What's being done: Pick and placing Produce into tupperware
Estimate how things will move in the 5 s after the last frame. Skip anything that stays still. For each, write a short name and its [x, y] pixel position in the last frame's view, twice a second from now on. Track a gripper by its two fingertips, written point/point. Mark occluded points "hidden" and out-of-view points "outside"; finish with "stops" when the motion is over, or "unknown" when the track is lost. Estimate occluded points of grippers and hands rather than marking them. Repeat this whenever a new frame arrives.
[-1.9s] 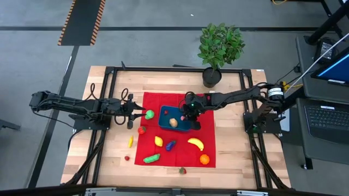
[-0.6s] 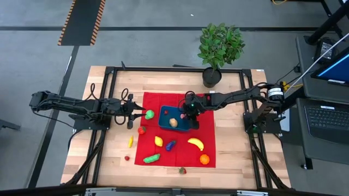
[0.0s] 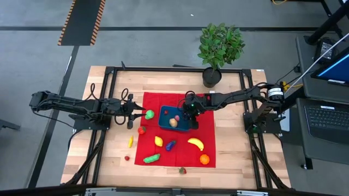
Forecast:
robot's left gripper: [146, 110]/[146, 114] [146, 110]/[146, 114] [146, 109]/[146, 114] [145, 104]/[147, 115] [145, 104]/[147, 114] [144, 101]/[149, 110] [149, 103]/[155, 112] [146, 108]/[152, 116] [146, 110]/[152, 118] stops
robot's right gripper: [183, 120]/[183, 114] [182, 120]/[182, 114] [183, 117]/[182, 110] [187, 117]/[187, 111] [196, 113]/[195, 106] stops

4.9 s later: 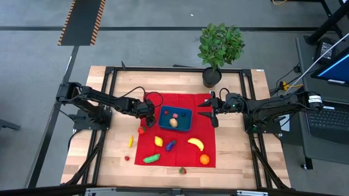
round green vegetable: hidden hidden hidden hidden [149, 114] hidden hidden hidden [151, 106] [145, 105] [143, 115]
robot's left gripper: [148, 111]/[154, 119] [147, 112]/[153, 120] [148, 111]/[154, 120] [150, 110]/[155, 118] [148, 111]/[153, 118] [148, 111]/[153, 118] [148, 112]/[151, 117] [148, 112]/[151, 117] [150, 103]/[152, 109] [145, 101]/[147, 108] [148, 112]/[147, 119]

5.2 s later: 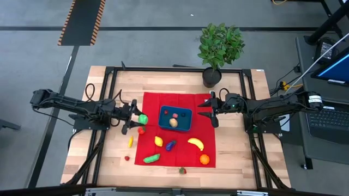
round green vegetable: [143, 119] [144, 116] [144, 112] [150, 110] [158, 110] [161, 111] [164, 111] [165, 112] [167, 114] [167, 120] [166, 120]
robot's left gripper: [148, 117]/[145, 124] [148, 111]/[147, 118] [148, 108]/[148, 115] [153, 108]/[153, 115] [162, 108]/[161, 115] [166, 108]/[165, 115] [165, 110]/[164, 116] [167, 110]/[166, 117] [169, 113]/[168, 119] [169, 118]/[168, 125] [169, 116]/[168, 124]

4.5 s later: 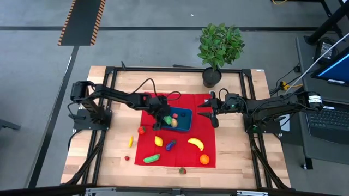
robot's left gripper: [169, 118]/[168, 125] [169, 116]/[168, 124] [174, 114]/[172, 123] [164, 113]/[162, 122] [152, 113]/[151, 122] [151, 114]/[150, 123] [150, 119]/[148, 129] stops
robot's right gripper: [198, 113]/[198, 107] [198, 113]/[198, 107] [198, 114]/[198, 107] [198, 113]/[198, 107] [199, 119]/[199, 112] [199, 137]/[200, 130] [197, 149]/[198, 142] stops

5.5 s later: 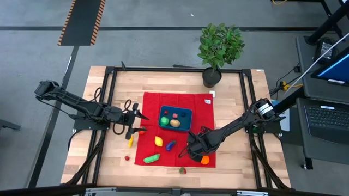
yellow banana: hidden hidden hidden hidden [202, 121] [204, 122] [205, 122] [207, 119] [206, 116] [196, 116] [184, 115]
robot's left gripper: [149, 120]/[147, 130] [149, 120]/[147, 130] [149, 120]/[147, 130] [149, 120]/[147, 130] [149, 120]/[147, 130] [149, 120]/[147, 130] [149, 120]/[147, 130] [149, 120]/[148, 130] [151, 117]/[149, 127] [146, 114]/[144, 123] [145, 115]/[143, 124]
robot's right gripper: [195, 147]/[197, 141] [196, 147]/[197, 143] [196, 145]/[198, 141] [199, 135]/[201, 131] [203, 124]/[205, 119] [203, 125]/[204, 121] [206, 129]/[206, 124] [207, 128]/[206, 123] [205, 118]/[206, 113] [197, 118]/[198, 113] [183, 117]/[184, 112]

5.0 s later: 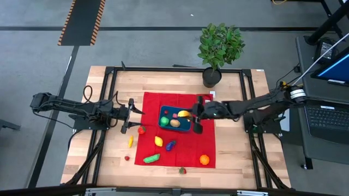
yellow banana: [184, 115] [174, 110] [168, 111] [168, 113] [168, 115] stops
robot's right gripper: [183, 117]/[184, 112] [174, 113]/[174, 108] [169, 113]/[169, 108] [170, 114]/[170, 110] [170, 116]/[170, 111] [167, 117]/[168, 108] [167, 117]/[168, 108] [162, 117]/[163, 108] [165, 117]/[166, 107] [183, 120]/[183, 110] [185, 118]/[185, 108]

